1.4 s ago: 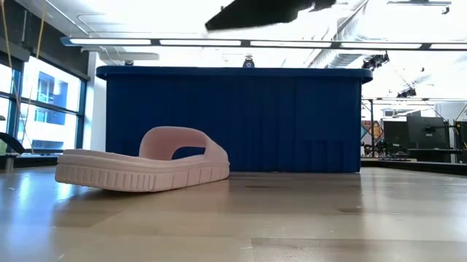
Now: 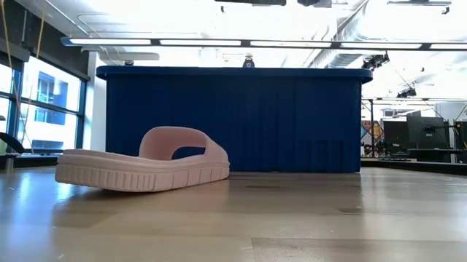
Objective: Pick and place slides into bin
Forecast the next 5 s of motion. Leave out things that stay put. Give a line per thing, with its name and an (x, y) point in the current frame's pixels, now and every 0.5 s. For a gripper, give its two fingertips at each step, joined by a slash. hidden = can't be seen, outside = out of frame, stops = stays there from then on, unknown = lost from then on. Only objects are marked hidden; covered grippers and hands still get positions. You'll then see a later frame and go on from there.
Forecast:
robot's left gripper: outside outside outside outside outside outside (218, 57)/(218, 57) (199, 106)/(199, 106) (196, 113)/(195, 115) (200, 115)/(198, 122) (219, 91)/(217, 99)

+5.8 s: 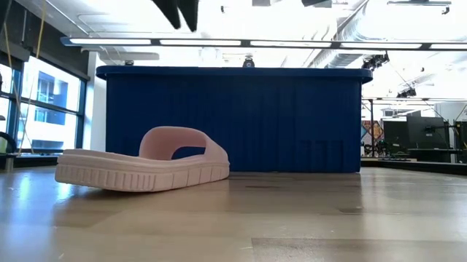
pink slide sandal: (144, 164) (144, 164) (144, 164) (144, 164) (144, 164) (144, 164) (138, 148) (115, 87) hidden (215, 7) (261, 13)
robot's left gripper: (194, 32)/(181, 31) (171, 47)/(149, 53) (168, 46)/(153, 54) (155, 42)/(144, 50) (163, 51)/(153, 58) (193, 110)/(186, 126) (200, 142)/(197, 156) (183, 54)/(183, 55) outside (233, 6)/(233, 6) (273, 28)/(273, 28)
robot's right gripper: outside/(302, 3) (397, 33)/(385, 51) (247, 62)/(251, 67) (189, 121)/(200, 121) (217, 86)/(223, 91) (261, 75)/(264, 81) (266, 82)/(269, 86) (280, 94)/(283, 96) (310, 100)/(307, 108) (290, 51)/(287, 62) (318, 70)/(315, 75)

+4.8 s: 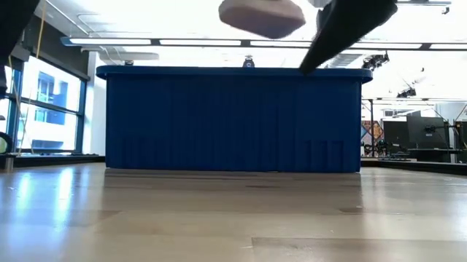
robot's left gripper: (275, 3)/(275, 3) (270, 74)/(270, 74) (273, 96)/(272, 97) (271, 99)/(260, 107) (280, 75)/(269, 85) (286, 27)/(282, 39) (284, 31)/(281, 41) (277, 34)/(275, 42) (260, 11)/(257, 19) outside outside
robot's right gripper: (307, 66)/(301, 72) (340, 76)/(342, 82) (371, 74)/(377, 83) outside outside outside outside outside outside outside outside

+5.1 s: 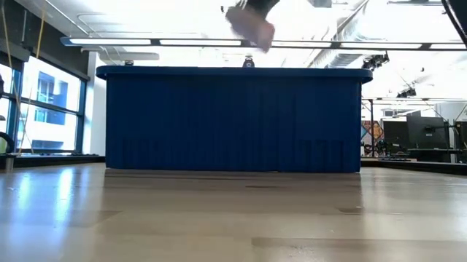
robot's right gripper: (257, 21)/(257, 21) (204, 82)/(204, 82) (198, 111)/(204, 109) (180, 83)/(190, 82) (194, 97)/(203, 95) (190, 97)/(199, 95) (183, 81)/(190, 84) (210, 83)/(215, 84) (258, 115)/(263, 111) (273, 123)/(279, 119) (263, 88)/(269, 85)

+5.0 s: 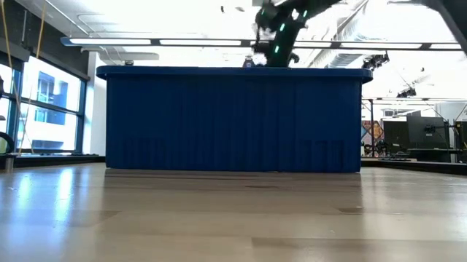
robot's left gripper: outside outside outside outside outside outside outside (81, 9)/(80, 9) (67, 6)/(63, 5) outside (104, 13)/(99, 12)
robot's right gripper: (263, 88)/(269, 85) (283, 116)/(288, 112) (307, 120)/(313, 116) (262, 98)/(267, 103) (245, 89)/(248, 93) (235, 0)/(238, 5) outside outside outside (390, 12)/(378, 25) (389, 20)/(376, 32)

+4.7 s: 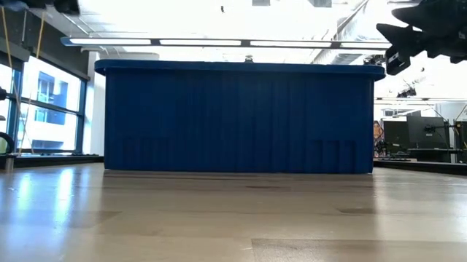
robot's left gripper: outside (109, 27)/(105, 25) (116, 49)/(112, 48) (117, 56)/(113, 55) (115, 56)/(110, 54) (118, 59)/(113, 59) stops
robot's right gripper: (390, 13)/(377, 25) (384, 31)/(373, 42) (381, 36)/(370, 47) stops

